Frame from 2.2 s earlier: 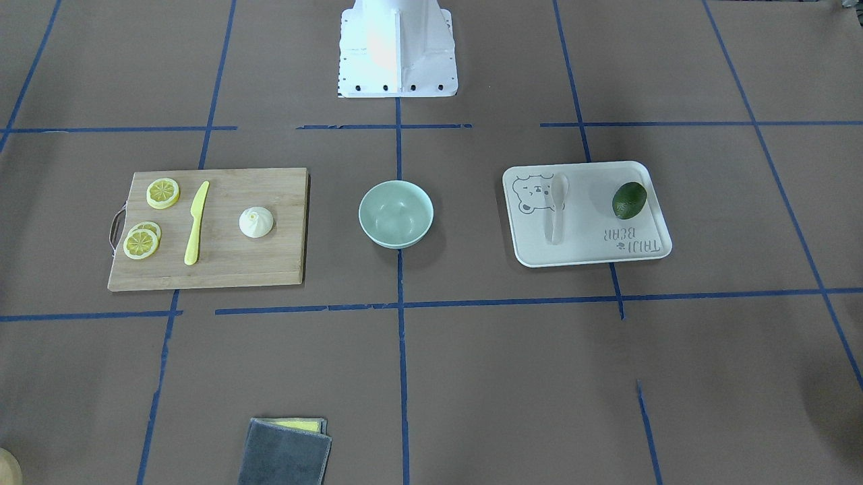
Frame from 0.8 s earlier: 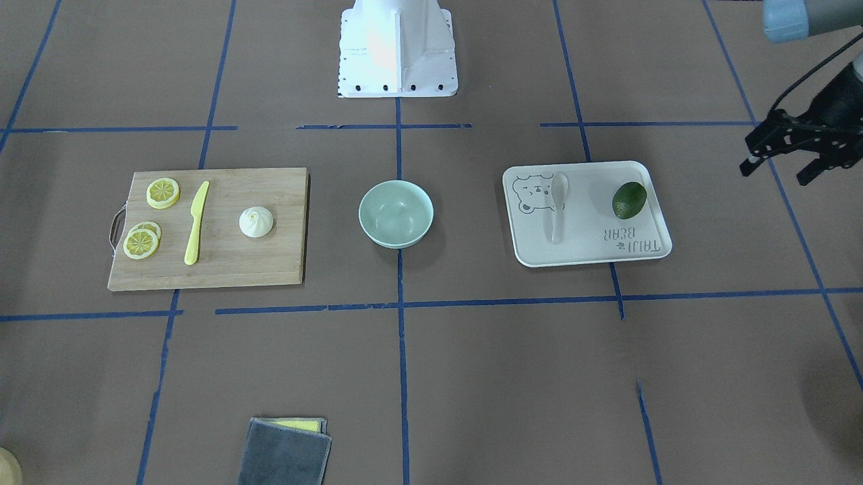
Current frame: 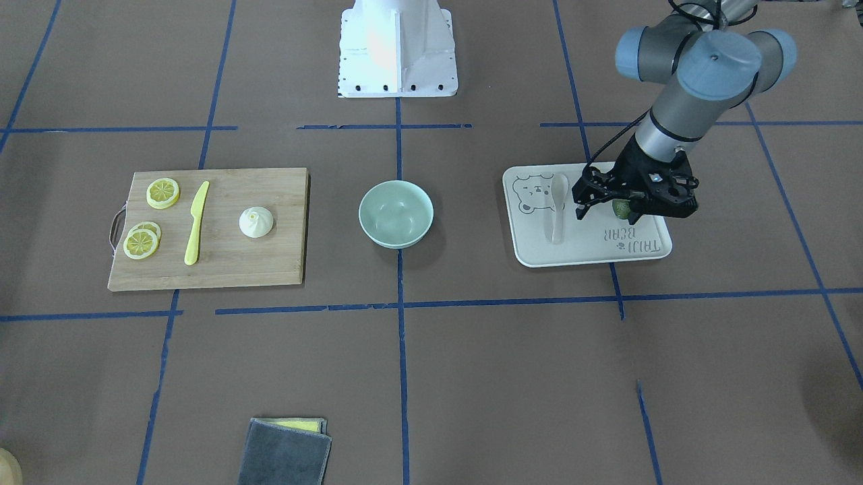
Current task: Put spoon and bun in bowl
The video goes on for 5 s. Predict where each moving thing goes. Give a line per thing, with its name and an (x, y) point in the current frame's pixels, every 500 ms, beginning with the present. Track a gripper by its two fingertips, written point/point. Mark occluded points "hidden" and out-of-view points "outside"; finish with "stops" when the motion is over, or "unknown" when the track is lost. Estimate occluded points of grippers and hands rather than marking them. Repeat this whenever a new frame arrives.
white spoon: (557, 207) (557, 207) (557, 207) (557, 207) (557, 207) (557, 207) (557, 207) (557, 207) (558, 202) (546, 199) (511, 202)
robot's left gripper: (628, 222)/(581, 217) (593, 223)/(548, 217) (589, 226)/(545, 221) (584, 227)/(546, 222) (581, 224)/(543, 220) (577, 223)/(544, 219) (568, 222)/(548, 219) (563, 220)/(552, 218) (560, 207)/(552, 206) (555, 207)/(546, 207) (510, 207)/(501, 208)
robot's right gripper: outside outside outside outside outside outside outside outside (28, 240)/outside (190, 229)/(137, 230) (257, 217)/(209, 218)

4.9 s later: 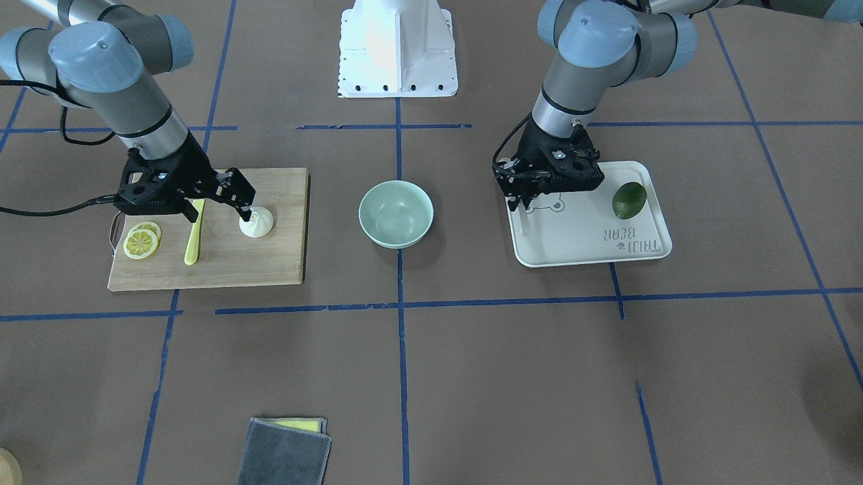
white spoon: (516, 201) (494, 204) (473, 208) (451, 211) (416, 225) (408, 229) (405, 231) stops
white bun: (256, 222) (256, 222) (256, 222) (256, 222) (249, 223) (247, 223) (246, 222) (247, 221) (304, 211) (366, 211) (396, 212)
robot's left gripper: (520, 209)/(512, 209) (487, 209)/(478, 210) (468, 216)/(460, 217) (456, 222)/(448, 223) (423, 233)/(415, 234) (406, 241)/(398, 242) (411, 232)/(403, 233) (416, 220)/(392, 221) (469, 216)/(422, 215) (534, 221)/(481, 221) (626, 237)/(563, 236)
robot's right gripper: (248, 219)/(199, 220) (269, 215)/(222, 216) (270, 217)/(228, 218) (264, 218)/(248, 219) (258, 218)/(250, 218) (249, 215)/(244, 215) (250, 215)/(244, 215) (252, 214)/(246, 214) (296, 204)/(290, 205) (375, 204)/(370, 205) (408, 203)/(401, 205)

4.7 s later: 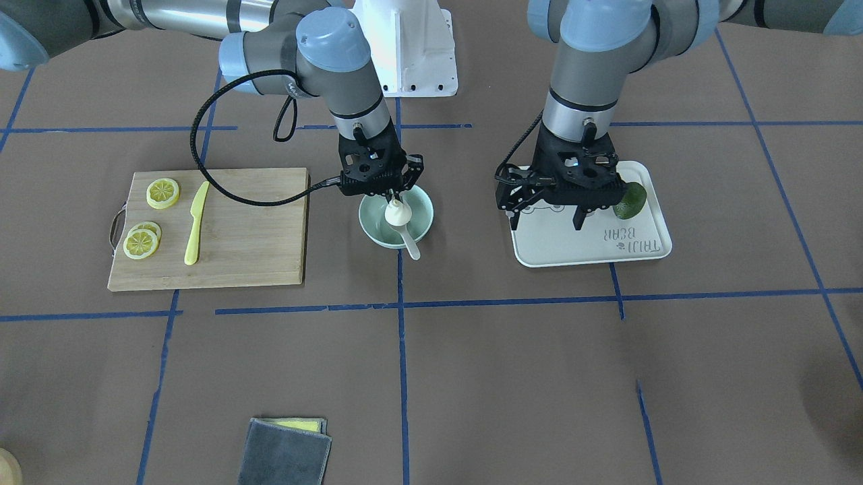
robot's left gripper: (575, 228)/(517, 228) (680, 246)/(612, 246) (794, 255)/(717, 251) outside/(796, 234) outside outside outside stops
robot's right gripper: (399, 205)/(394, 206) (422, 197)/(393, 202) (426, 186)/(375, 192) (321, 221)/(262, 225) (139, 244)/(67, 252) outside outside outside outside outside outside

